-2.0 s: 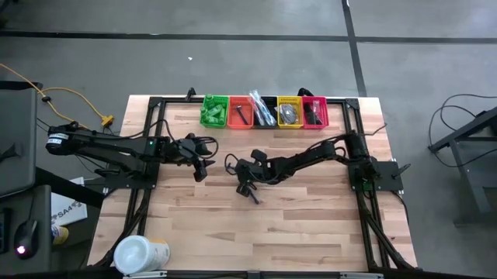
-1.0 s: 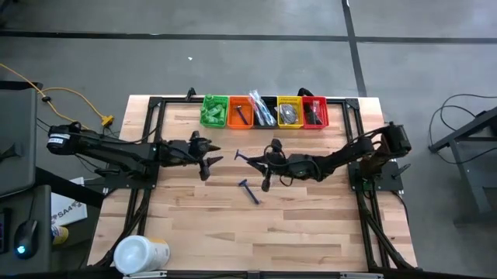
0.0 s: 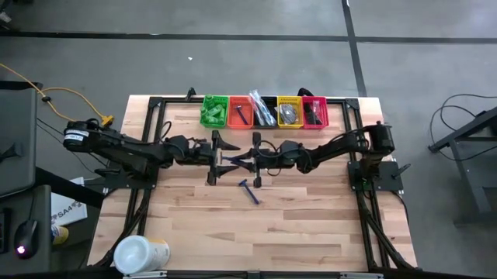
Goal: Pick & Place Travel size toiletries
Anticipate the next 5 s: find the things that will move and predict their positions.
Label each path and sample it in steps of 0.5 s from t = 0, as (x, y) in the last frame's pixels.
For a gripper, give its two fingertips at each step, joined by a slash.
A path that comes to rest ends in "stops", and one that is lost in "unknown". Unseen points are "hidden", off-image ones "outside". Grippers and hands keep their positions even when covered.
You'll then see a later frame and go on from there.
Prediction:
blue disposable razor: (231, 159) (231, 162) (230, 151) (230, 139) (233, 120) hidden (238, 115) stops
robot's left gripper: (240, 150)/(239, 167) (241, 154)/(239, 169) (240, 160)/(240, 162) (240, 150)/(240, 151) (241, 114)/(241, 115) (243, 107)/(244, 107) (241, 109)/(245, 113) (231, 118)/(235, 124) (220, 135)/(223, 141) (214, 146)/(215, 154) (210, 151)/(211, 159)
robot's right gripper: (232, 162)/(232, 160) (231, 164)/(231, 163) (232, 162)/(232, 161) (236, 166)/(239, 151) (260, 145)/(269, 130) (264, 143)/(273, 128) (267, 145)/(276, 130) (263, 155)/(271, 142) (245, 174)/(253, 161) (240, 187)/(250, 175) (245, 188)/(254, 178)

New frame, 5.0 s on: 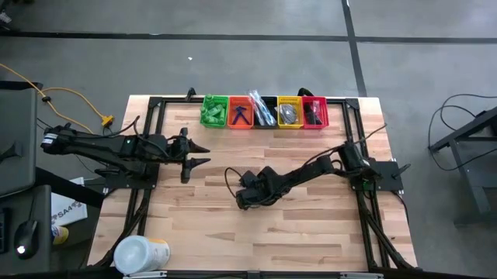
blue disposable razor: hidden hidden hidden hidden (246, 157) (245, 154) (246, 153) (245, 150) (239, 136) (241, 127) (242, 119)
robot's left gripper: (210, 151)/(211, 159) (210, 152)/(211, 159) (210, 150)/(211, 157) (211, 149)/(213, 157) (221, 151)/(222, 159) (237, 148)/(237, 163) (250, 148)/(249, 163) (249, 155)/(249, 156) (246, 137)/(246, 139) (236, 111)/(238, 112) (237, 111)/(240, 113)
robot's right gripper: (245, 188)/(254, 178) (246, 190)/(251, 184) (252, 184)/(252, 183) (252, 161)/(252, 160) (240, 156)/(240, 155) (239, 155)/(239, 154) (239, 154)/(239, 153) (239, 152)/(239, 151) (241, 153)/(245, 137) (253, 143)/(261, 128) (253, 144)/(261, 128)

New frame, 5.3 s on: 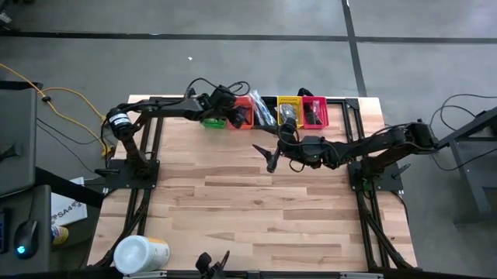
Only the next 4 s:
robot's left gripper: (236, 111)/(240, 115) (230, 113)/(234, 118) (208, 130)/(211, 136) (196, 139)/(198, 146) stops
robot's right gripper: (253, 144)/(261, 129) (254, 147)/(262, 132) (272, 156)/(276, 141) (289, 153)/(290, 139) (299, 151)/(299, 138) (304, 157)/(306, 144) (311, 160)/(311, 147) stops

